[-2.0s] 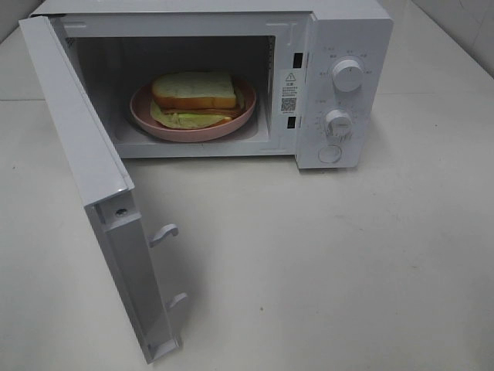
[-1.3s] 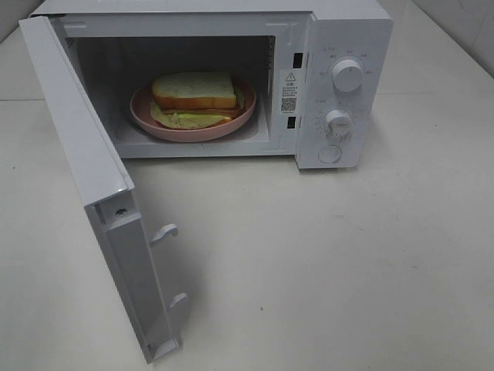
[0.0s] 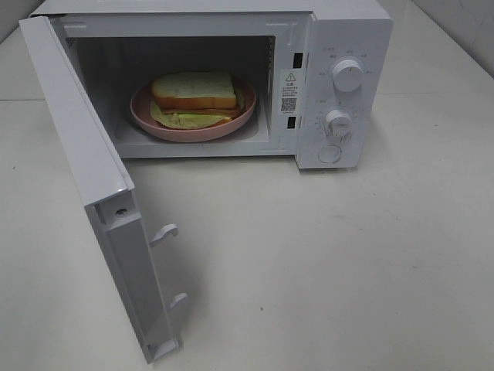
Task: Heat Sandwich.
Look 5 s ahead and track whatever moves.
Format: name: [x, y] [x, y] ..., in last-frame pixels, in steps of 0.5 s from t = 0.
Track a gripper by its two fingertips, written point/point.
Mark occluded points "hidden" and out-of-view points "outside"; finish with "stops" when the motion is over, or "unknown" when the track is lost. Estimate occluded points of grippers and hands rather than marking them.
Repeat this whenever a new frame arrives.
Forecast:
white microwave door: [99, 178] [99, 178] [99, 178] [99, 178] [99, 178] [99, 178] [99, 178] [99, 178] [101, 177] [112, 168] [153, 131]
left gripper: outside outside outside outside outside outside outside outside outside [78, 139]/[79, 147] [134, 113]/[136, 120]

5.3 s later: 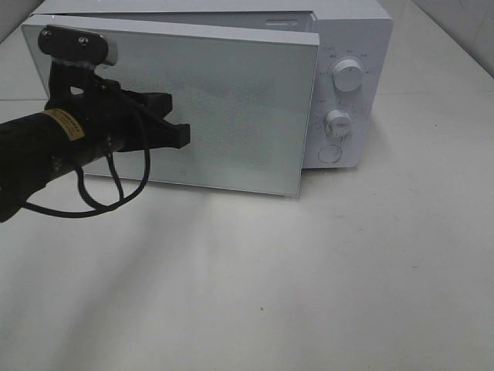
white microwave door: [178, 109] [178, 101] [178, 97] stops
left gripper: [167, 97]/[171, 103] [214, 77]/[218, 81] [242, 80]/[247, 83] [250, 80]/[254, 83] [252, 82]/[257, 86] [234, 92]/[239, 96] [245, 155]/[249, 161] [164, 168]/[164, 178] [93, 167]/[90, 179] outside outside

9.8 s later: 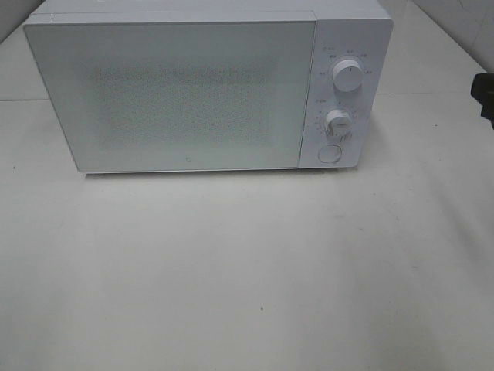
right gripper: [472, 87]/[476, 80] [433, 100]/[437, 94] [393, 117]/[398, 112] [355, 146]/[361, 143] [337, 154]/[346, 152] [331, 140]/[354, 138] [317, 124]/[356, 123] [316, 120]/[356, 120] [324, 122]/[350, 123] [325, 120]/[349, 125] [326, 118]/[349, 127]

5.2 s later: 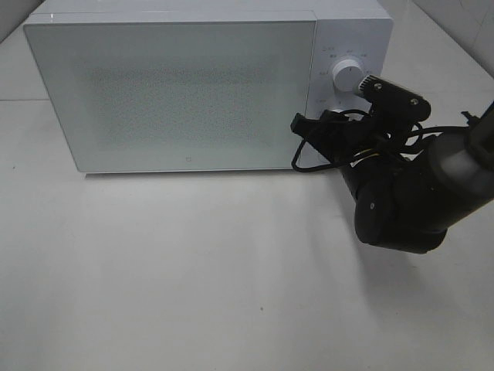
right gripper: [326, 117]/[349, 128] [334, 113]/[342, 134] [340, 111]/[337, 135] [342, 110]/[334, 136] [339, 108]/[331, 141] [333, 103]/[323, 152] [326, 96]/[318, 152] [311, 112]/[322, 165] [305, 166]/[320, 193] [306, 236]/[311, 222] [348, 267]/[353, 257]

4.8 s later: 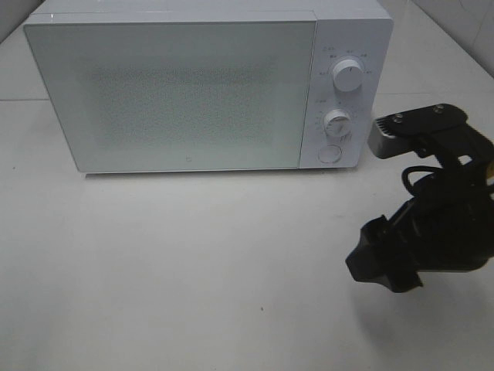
right gripper: [348, 267]/[353, 257] outside outside outside outside outside outside outside outside [479, 63]/[485, 50] [458, 81]/[464, 70]

